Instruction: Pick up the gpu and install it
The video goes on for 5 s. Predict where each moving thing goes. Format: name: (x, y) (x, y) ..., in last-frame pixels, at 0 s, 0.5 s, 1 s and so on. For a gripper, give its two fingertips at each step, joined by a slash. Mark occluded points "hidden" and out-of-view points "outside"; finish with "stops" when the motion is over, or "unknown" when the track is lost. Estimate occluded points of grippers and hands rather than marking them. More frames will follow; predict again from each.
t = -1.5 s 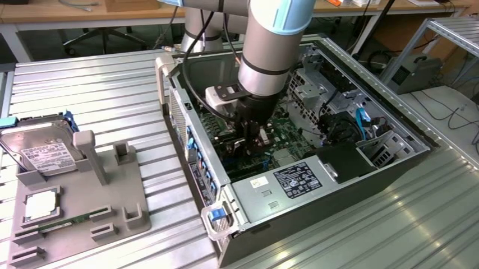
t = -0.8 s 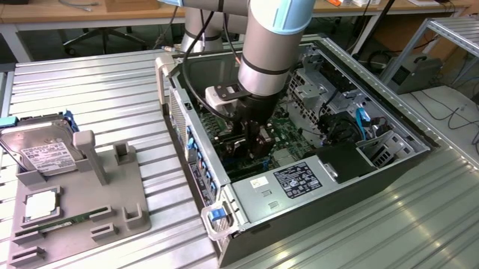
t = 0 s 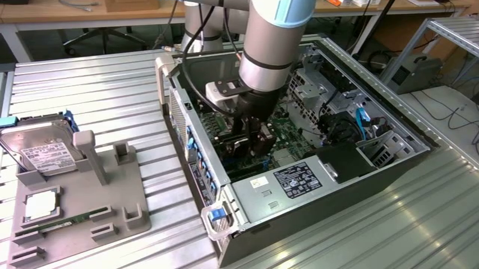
black robot gripper: (253, 155)/(237, 132) (254, 152)/(237, 129) (254, 149)/(238, 125) (255, 146)/(238, 122) (255, 144)/(239, 120) (253, 145)/(240, 126) (250, 146)/(241, 132) (248, 148)/(243, 138) (247, 149)/(243, 142) stops

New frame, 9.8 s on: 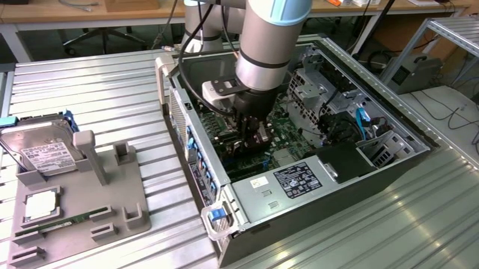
black robot gripper: (245, 149)/(243, 145) (247, 148)/(241, 141) (248, 147)/(240, 137) (249, 147)/(238, 132) (249, 143)/(238, 127) (250, 136)/(239, 120) (250, 134)/(239, 117) (251, 132)/(240, 116) (251, 130)/(241, 114) (249, 128)/(242, 118) (247, 127)/(243, 121)

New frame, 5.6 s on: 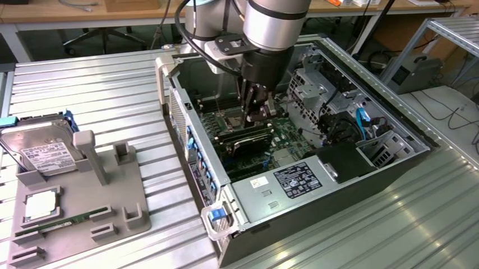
black robot gripper: (245, 126)/(244, 123) (246, 126)/(245, 123) (249, 126)/(247, 123) (248, 125)/(246, 122) (245, 125)/(244, 123) (244, 129)/(242, 126) (243, 133)/(241, 130) (242, 137)/(240, 134) (241, 138)/(240, 136) stops

